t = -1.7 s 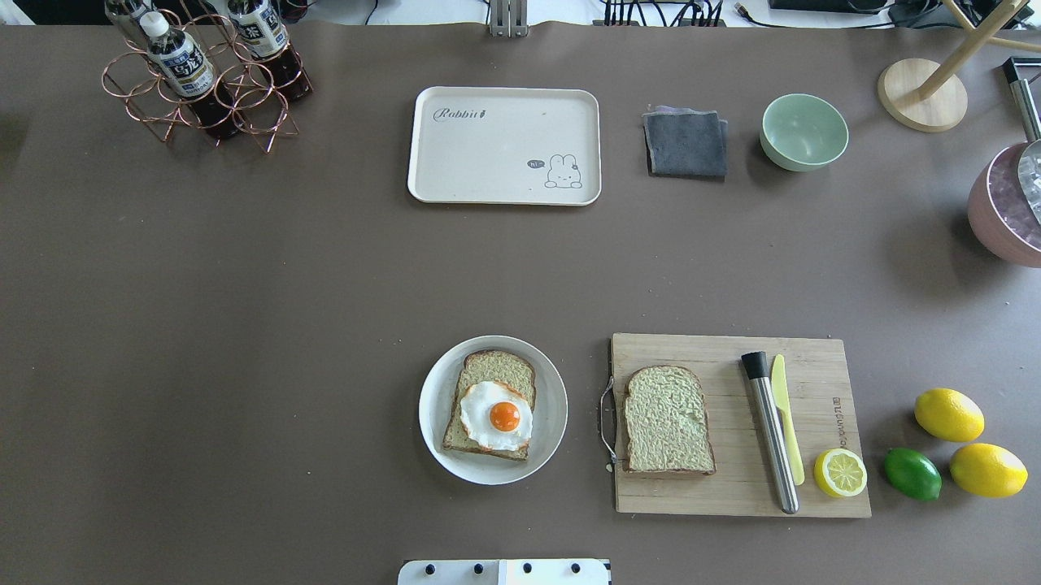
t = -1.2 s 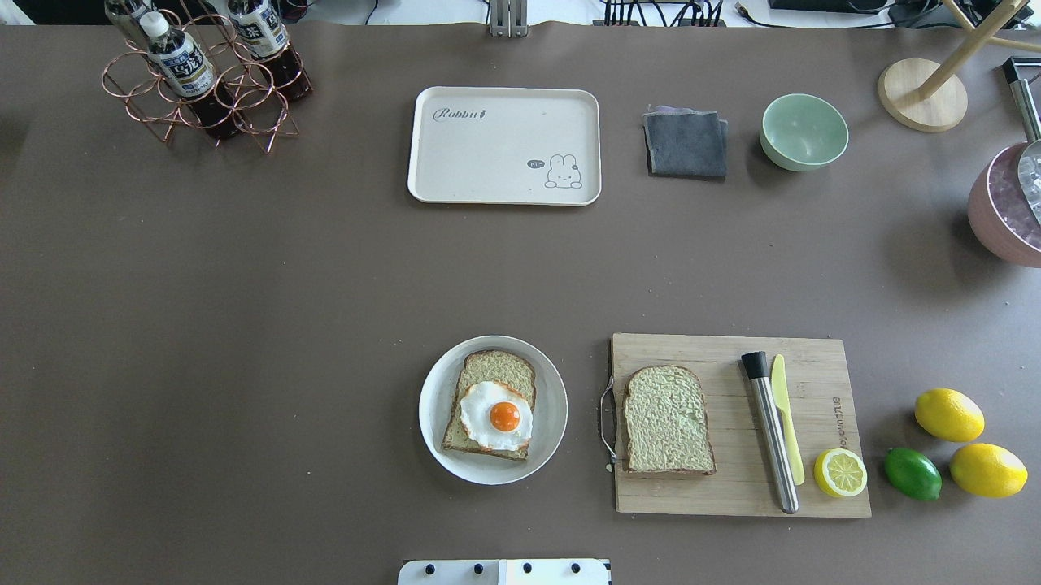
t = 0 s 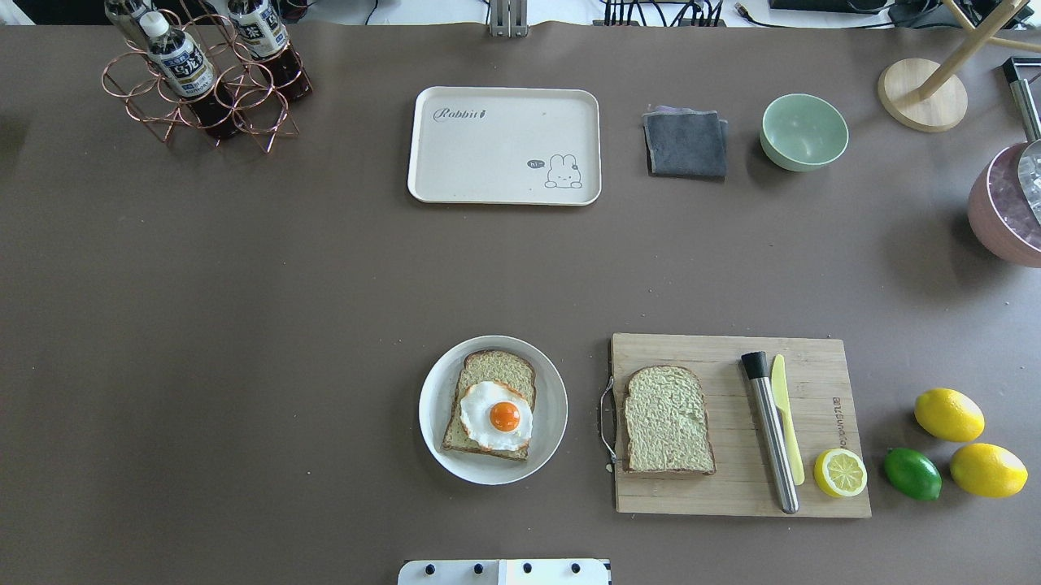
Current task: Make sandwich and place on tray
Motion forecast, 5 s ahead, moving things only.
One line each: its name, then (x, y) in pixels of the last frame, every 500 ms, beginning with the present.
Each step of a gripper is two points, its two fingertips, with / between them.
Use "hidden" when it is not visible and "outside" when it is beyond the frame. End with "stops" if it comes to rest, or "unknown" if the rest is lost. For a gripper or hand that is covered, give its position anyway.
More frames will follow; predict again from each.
robot's left gripper: outside outside outside (9, 142)/(52, 156) (117, 149)/(160, 169) (211, 193)/(267, 206) (302, 232)/(361, 238) (357, 259)/(418, 261) stops
robot's right gripper: outside outside outside outside (1023, 214)/outside (953, 223)/(1014, 221) (818, 262)/(881, 268) (740, 325)/(800, 334) (704, 392)/(758, 401) (691, 443)/(730, 447) (691, 459)/(723, 461)

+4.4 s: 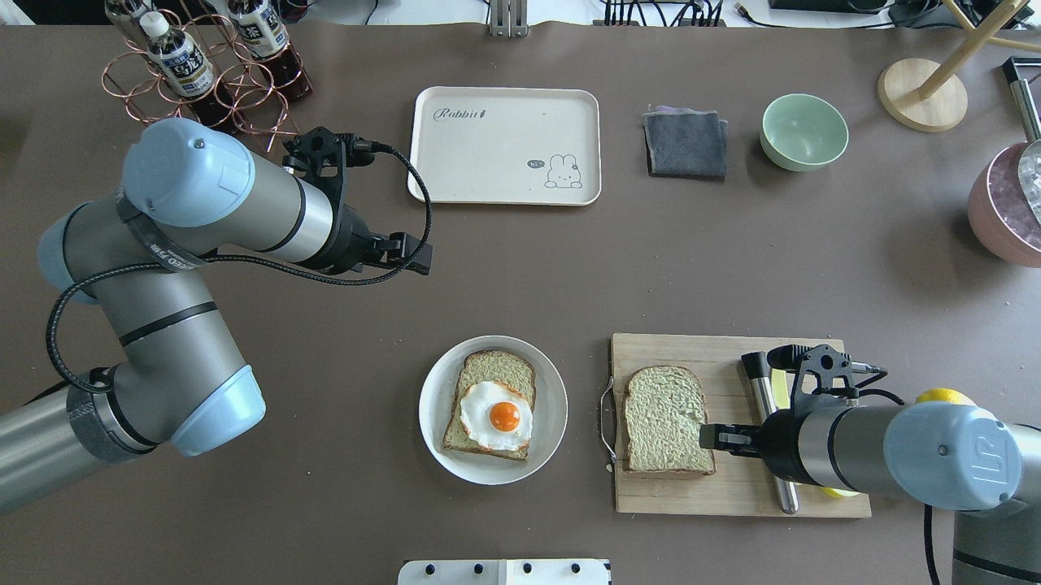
plain bread slice: (669, 421) (669, 421) (669, 421) (667, 419) (667, 414) (661, 401) (614, 380) (537, 386) (497, 397) (484, 401) (485, 401)
robot's right gripper: (691, 438)/(733, 443) (692, 459)/(723, 461) (684, 460)/(716, 461) (681, 457)/(708, 458) (692, 445)/(697, 446) (687, 421)/(693, 422) (621, 407)/(624, 407) (554, 424)/(557, 425) (521, 437)/(524, 438) (506, 438)/(510, 439) (512, 435)/(515, 435)

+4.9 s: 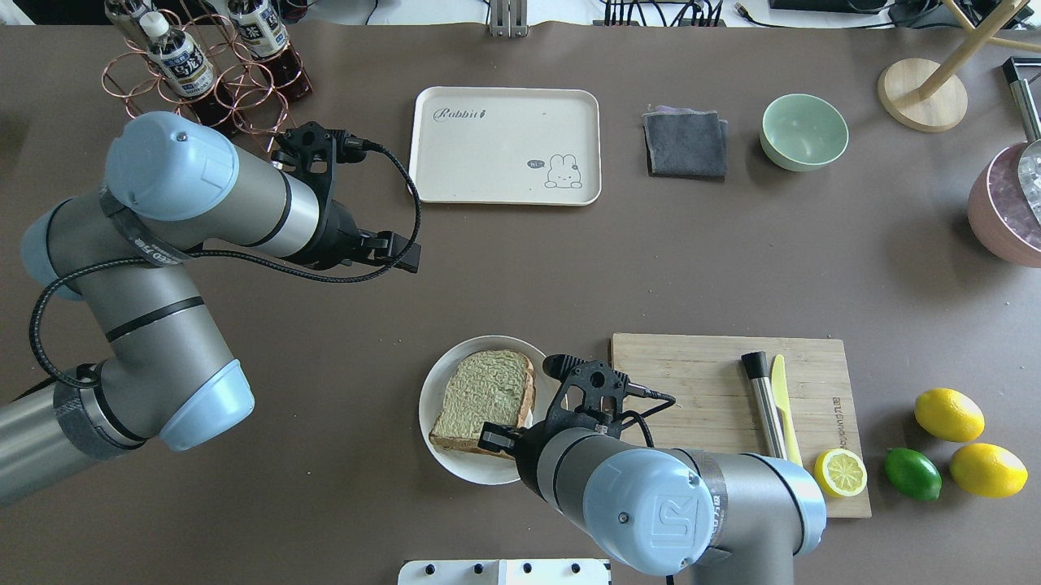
plain bread slice: (485, 401) (488, 401) (490, 401) (490, 401) (490, 401) (490, 401) (490, 401) (490, 401) (490, 401) (493, 400) (497, 360)
round white plate: (493, 409) (493, 409) (493, 409) (493, 409) (493, 409) (493, 409) (493, 409) (493, 409) (493, 409) (497, 409) (500, 368)
tan bread slice: (491, 406) (491, 406) (491, 406) (491, 406) (491, 406) (491, 406) (491, 406) (491, 406) (491, 406) (495, 406) (499, 367)
robot's left gripper: (354, 258)/(414, 265) (355, 260)/(415, 267) (356, 263)/(416, 270) (357, 277)/(417, 281) (363, 317)/(423, 319) (381, 365)/(439, 366) (396, 394)/(443, 395) (407, 402)/(439, 403) (411, 404)/(436, 405) (426, 403)/(429, 403) (437, 378)/(438, 378)
robot's right gripper: (510, 435)/(514, 435) (515, 435)/(520, 436) (514, 392)/(566, 404) (621, 291)/(685, 303) (840, 198)/(908, 195) outside outside outside outside outside outside

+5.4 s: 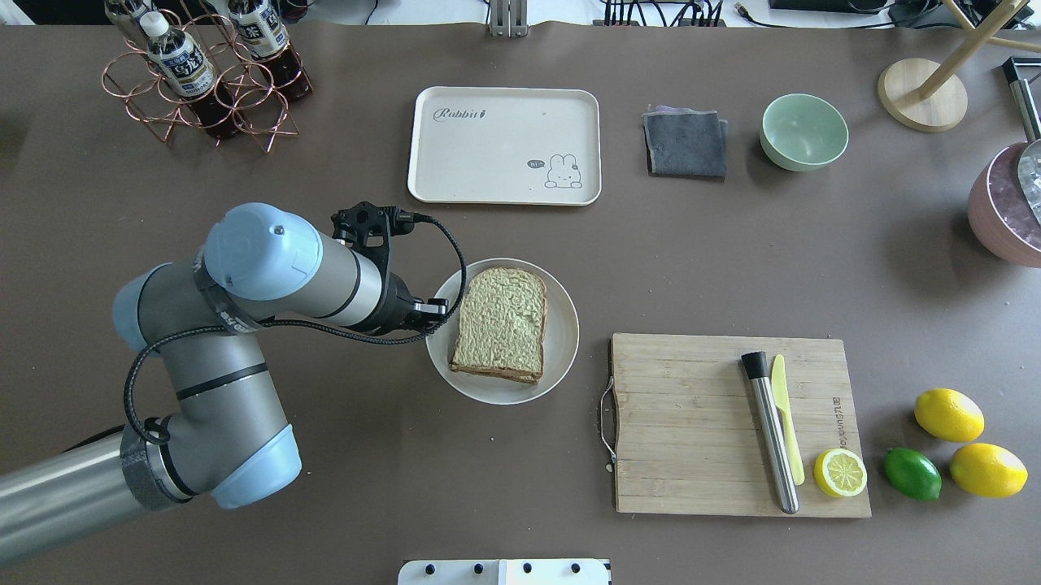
plain bread slice: (499, 323) (499, 222) (501, 146) (511, 127) (520, 129) (519, 131) (514, 130) stops
round white plate: (503, 330) (502, 230) (502, 155) (511, 134) (522, 137) (519, 141) stops
tan bread slice: (501, 332) (500, 233) (500, 160) (509, 140) (519, 143) (517, 145) stops
robot's left gripper: (429, 313)/(430, 313) (433, 204)/(434, 204) (435, 135)/(436, 135) (444, 121)/(445, 121) (458, 126)/(460, 126) (414, 109)/(456, 113) (343, 122)/(398, 128) (223, 116)/(279, 125) (28, 90)/(84, 110) outside outside

